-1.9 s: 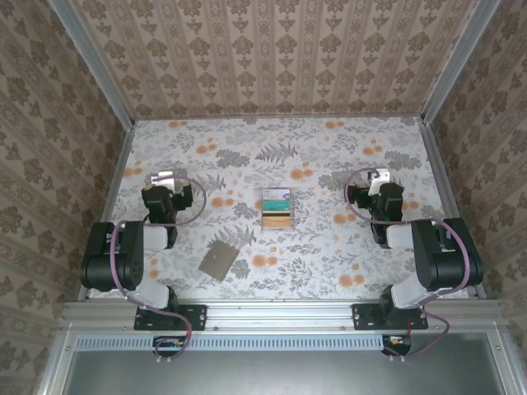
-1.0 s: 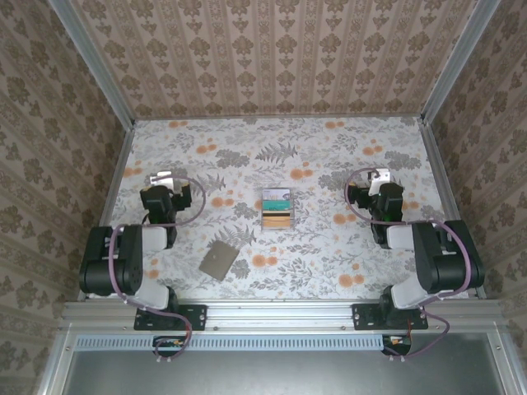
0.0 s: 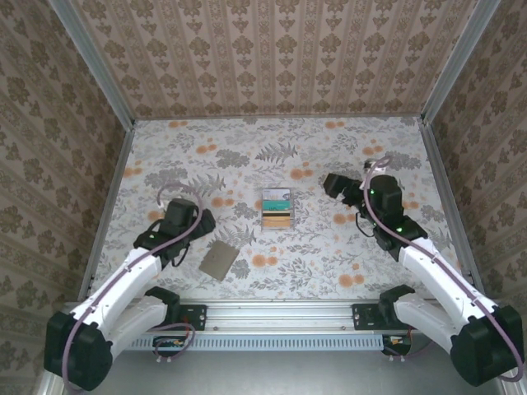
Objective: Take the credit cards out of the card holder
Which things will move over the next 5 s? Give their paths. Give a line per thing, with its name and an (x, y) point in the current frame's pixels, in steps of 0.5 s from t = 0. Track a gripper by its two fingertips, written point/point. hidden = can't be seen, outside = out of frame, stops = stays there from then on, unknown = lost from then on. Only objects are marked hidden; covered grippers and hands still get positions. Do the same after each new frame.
taupe card holder: (219, 260) (219, 260) (228, 263) (239, 262) (247, 261) (249, 260) (249, 259) (250, 259) (247, 251) stops
robot's left gripper: (178, 229)/(205, 218) (199, 257)/(226, 250) (214, 262)/(239, 259) (234, 251)/(261, 251) (239, 256)/(252, 262) (238, 255)/(247, 259) (242, 255)/(242, 255) (241, 248)/(241, 248) (240, 240)/(240, 240) (216, 245)/(216, 245) (212, 248)/(212, 248)
robot's right gripper: (330, 175)/(355, 182) (293, 220)/(319, 216) (292, 225)/(318, 221) (291, 227)/(318, 221) (293, 231)/(319, 225) (293, 230)/(319, 225) (291, 234)/(317, 228) (273, 250)/(298, 243) (264, 247)/(289, 241) (260, 256)/(275, 254) (257, 256)/(266, 257)

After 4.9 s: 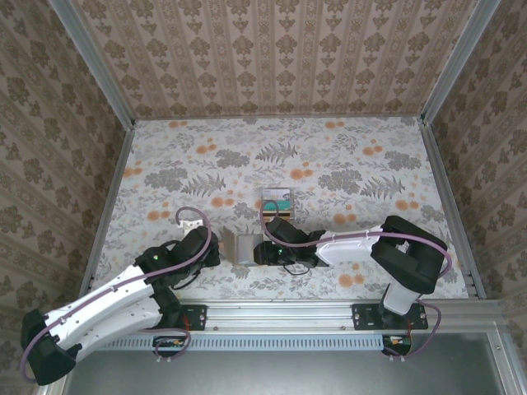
taupe card holder: (244, 249) (242, 249) (241, 247) (248, 246) (254, 250) stops
robot's left gripper: (212, 248)/(212, 248) (211, 250)/(212, 250) (215, 252)/(215, 252) (224, 253)/(224, 253) (216, 254)/(230, 252) (232, 250)/(245, 250) (233, 256)/(244, 255) (235, 256)/(246, 255) (231, 257)/(242, 256) (235, 257)/(245, 256) (235, 255)/(257, 255)
robot's right gripper: (256, 256)/(266, 257) (260, 255)/(262, 256) (265, 245)/(265, 245) (266, 239)/(266, 239) (282, 253)/(283, 253) (280, 257)/(281, 257) stops

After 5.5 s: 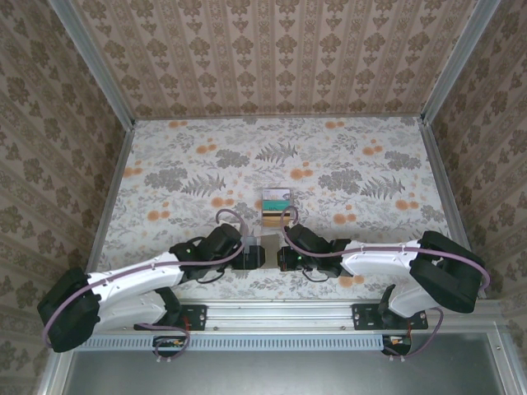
robot's left gripper: (235, 255)/(261, 255) (233, 255)/(259, 255) (233, 256)/(258, 256) (234, 255)/(259, 255) (237, 255)/(261, 256) (236, 255)/(262, 256) (236, 251)/(262, 252) (237, 248)/(240, 248) (230, 252)/(232, 252) (232, 256)/(234, 255) (236, 255)/(238, 255)
robot's right gripper: (279, 259)/(279, 259) (278, 258)/(279, 258) (278, 259)/(279, 259) (278, 259)/(279, 259) (278, 259)/(279, 259) (278, 259)/(279, 259) (278, 259)/(279, 259) (277, 251)/(277, 251) (268, 254)/(269, 254) (267, 253)/(267, 253) (262, 250)/(265, 250)

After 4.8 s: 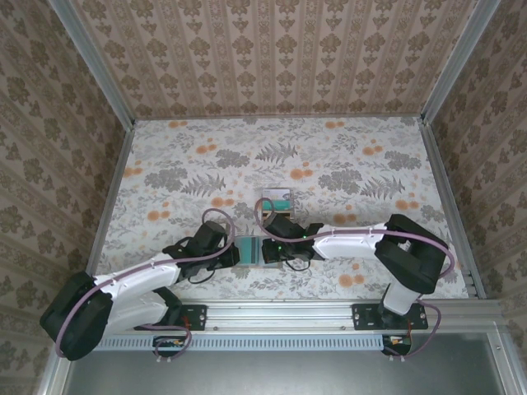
robot's right gripper: (266, 253)/(267, 253) (255, 251)/(259, 251) (257, 253)/(261, 253) (259, 253)/(259, 253) (264, 253)/(264, 253) (261, 251)/(264, 252) (259, 251)/(261, 252) (262, 249)/(262, 249) (267, 248)/(267, 249) (267, 249)/(269, 249) (262, 248)/(266, 249)

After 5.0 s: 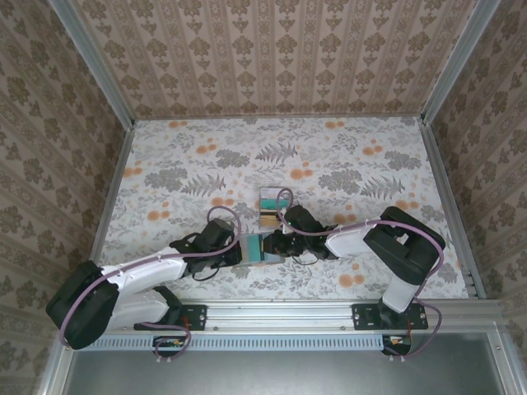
teal credit card with black stripe: (257, 248) (263, 248) (270, 241) (279, 223) (285, 209) (280, 208) (275, 207) stops
robot's left gripper: (238, 254)/(238, 254) (238, 254)/(238, 254) (238, 254)/(238, 254) (232, 255)/(233, 255) (211, 243)/(237, 238) (203, 241)/(229, 236) (201, 244)/(227, 239) (199, 245)/(226, 239) (199, 246)/(225, 240) (204, 246)/(227, 241) (231, 252)/(241, 251)
robot's right gripper: (262, 248)/(266, 249) (266, 249)/(266, 249) (280, 248)/(280, 248) (291, 239)/(292, 239) (291, 206)/(292, 206) (280, 204)/(280, 204) (280, 203)/(280, 202) (279, 206)/(279, 206) (278, 203)/(279, 195) (275, 197)/(280, 188) (279, 238)/(285, 234)

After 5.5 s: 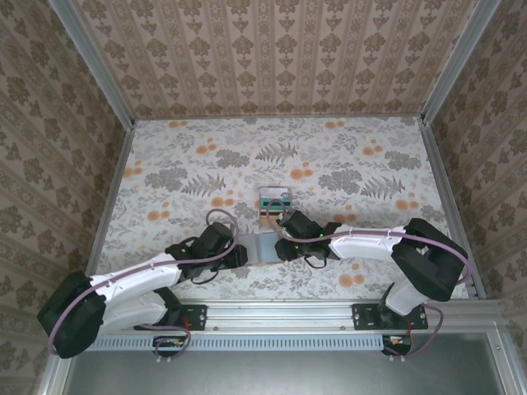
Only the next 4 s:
robot's left gripper: (235, 256)/(244, 255) (236, 256)/(246, 255) (239, 255)/(250, 254) (238, 253)/(253, 252) (237, 252)/(252, 251) (240, 253)/(254, 252) (242, 253)/(261, 252) stops

